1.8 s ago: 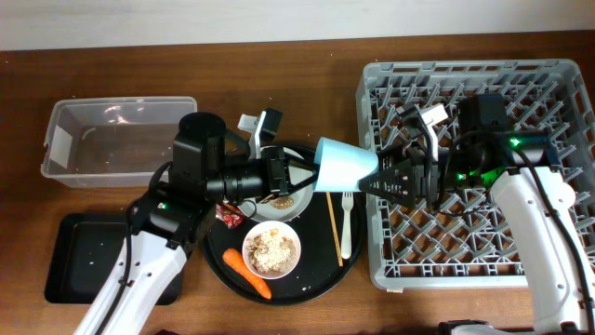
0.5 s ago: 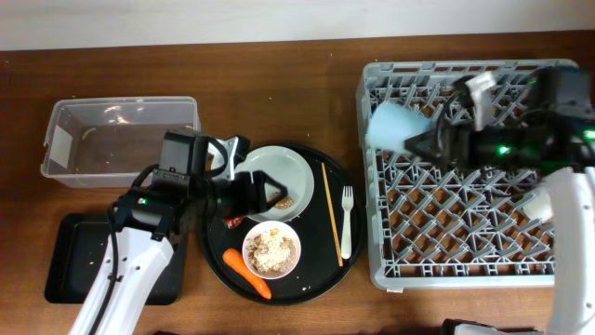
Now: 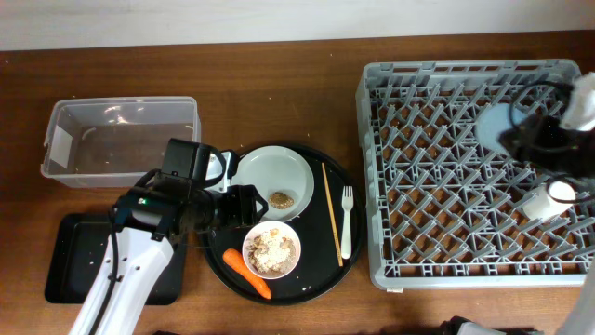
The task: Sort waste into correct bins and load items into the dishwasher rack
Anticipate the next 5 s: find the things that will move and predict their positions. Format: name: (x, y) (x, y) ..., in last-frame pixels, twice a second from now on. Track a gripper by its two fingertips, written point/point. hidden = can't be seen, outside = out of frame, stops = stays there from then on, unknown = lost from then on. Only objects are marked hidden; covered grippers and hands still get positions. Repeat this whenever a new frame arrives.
light blue cup: (502, 128) (569, 156) (582, 160) (573, 162) (571, 166) (569, 171) (570, 173) (569, 173) (570, 173) hidden hidden
robot's left gripper: (236, 212)/(266, 207) (235, 212)/(264, 207) (234, 212)/(264, 207) (234, 213)/(264, 207) (234, 214)/(264, 208) (234, 216)/(264, 211) (234, 216)/(264, 211) (234, 216)/(264, 211) (233, 219)/(263, 213) (226, 218)/(262, 211) (208, 217)/(254, 210)
robot's right gripper: (508, 140)/(533, 152) (575, 156)/outside (583, 153)/outside (576, 150)/(593, 169) (564, 141)/(593, 180) (557, 148)/(585, 185) (579, 163)/(581, 165) (579, 164)/(581, 166) (579, 135)/outside (507, 120)/(535, 142) (384, 160)/(418, 160)

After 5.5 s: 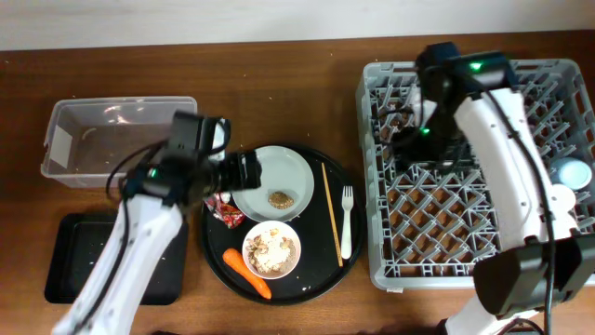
brown food scrap: (281, 200) (281, 200) (281, 201) (279, 207) (277, 207) (274, 202) (244, 206) (194, 217) (151, 231) (132, 261) (117, 285)
robot's left gripper: (213, 177)/(258, 170) (246, 179)/(288, 177) (260, 197)/(301, 194) (268, 203)/(287, 201) (278, 187)/(280, 187) (271, 190)/(273, 189) (263, 185)/(264, 185) (200, 204)/(201, 204) (140, 228)/(140, 228) (121, 251)/(142, 233) (117, 230)/(145, 208)
robot's right gripper: (395, 173)/(435, 171) (415, 167)/(455, 170) stops

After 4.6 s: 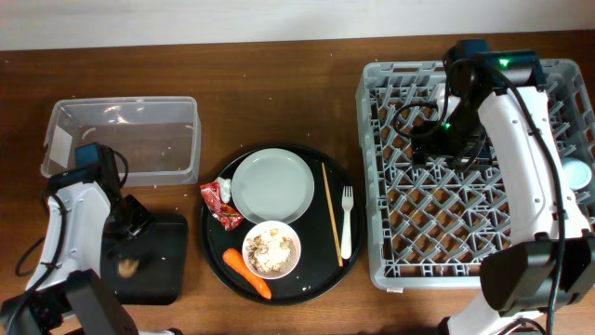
brown food scrap: (128, 267) (118, 283) (121, 278) (120, 278) (120, 278) hidden (113, 282) hidden hidden hidden (119, 277)
red wrapper: (221, 207) (221, 207) (221, 207) (221, 207) (221, 207) (221, 207) (222, 208) (217, 216) (188, 160) (173, 135) (172, 152)
robot's left gripper: (119, 253)/(144, 232) (129, 225)/(159, 204) (148, 222)/(179, 204) (179, 216)/(209, 206) (193, 209)/(222, 207) (198, 196)/(232, 196) (207, 209)/(224, 205) (213, 217)/(213, 217) (185, 182)/(185, 182) (158, 135)/(164, 132) (172, 155)/(216, 138)

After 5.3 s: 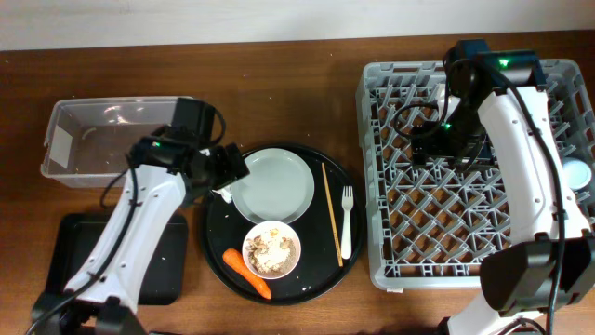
pale grey plate: (272, 187) (272, 187) (272, 187) (272, 187) (272, 187) (272, 187) (272, 187) (272, 187) (272, 187) (268, 188) (298, 169)
robot's left gripper: (198, 192)/(239, 169) (219, 193)/(231, 185) (223, 198)/(223, 198) (184, 135)/(184, 135) (121, 155)/(160, 126) (178, 172)/(223, 155) (161, 211)/(209, 192) (123, 224)/(168, 195) stops
robot's right gripper: (415, 167)/(457, 170) (415, 167)/(457, 170) (415, 167)/(457, 170) (415, 167)/(457, 170) (415, 167)/(457, 169) (415, 167)/(457, 169) (374, 164)/(418, 160) (303, 178)/(338, 168) (293, 194)/(324, 191) (289, 196)/(313, 194) (306, 196)/(306, 196)

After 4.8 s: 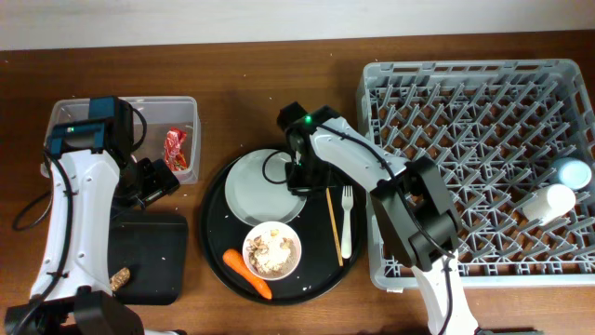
pale grey plate: (266, 188) (347, 141) (427, 93) (442, 107) (444, 113) (443, 112) (433, 119) (421, 123) stops
robot's right gripper: (303, 199)/(306, 199) (339, 155)/(339, 155) (486, 76)/(486, 76) (486, 106)/(486, 106) (410, 124)/(439, 124) (454, 113)/(464, 115) (489, 116)/(491, 117) (427, 127)/(433, 128) (406, 131)/(430, 129) (337, 190)/(361, 184) (326, 225)/(347, 221)

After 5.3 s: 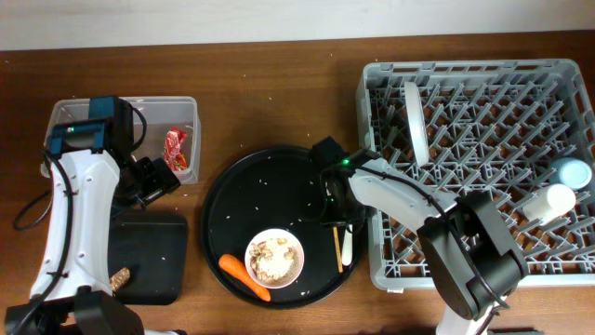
wooden chopstick: (334, 221) (336, 223) (374, 191) (392, 206) (391, 213) stops
white plastic fork: (349, 229) (350, 232) (351, 233) (351, 233) (351, 233) (351, 233) (350, 233) (348, 233) (361, 218) (381, 194) hidden
robot's right gripper: (328, 223)/(341, 222) (336, 226)/(337, 226) (371, 177)/(372, 177) (395, 209)/(397, 209) (378, 198)/(398, 197) (344, 215)/(363, 215) (340, 221)/(358, 222) (346, 224)/(351, 224) (347, 208)/(348, 208) (405, 181)/(406, 181) (384, 191)/(408, 189)

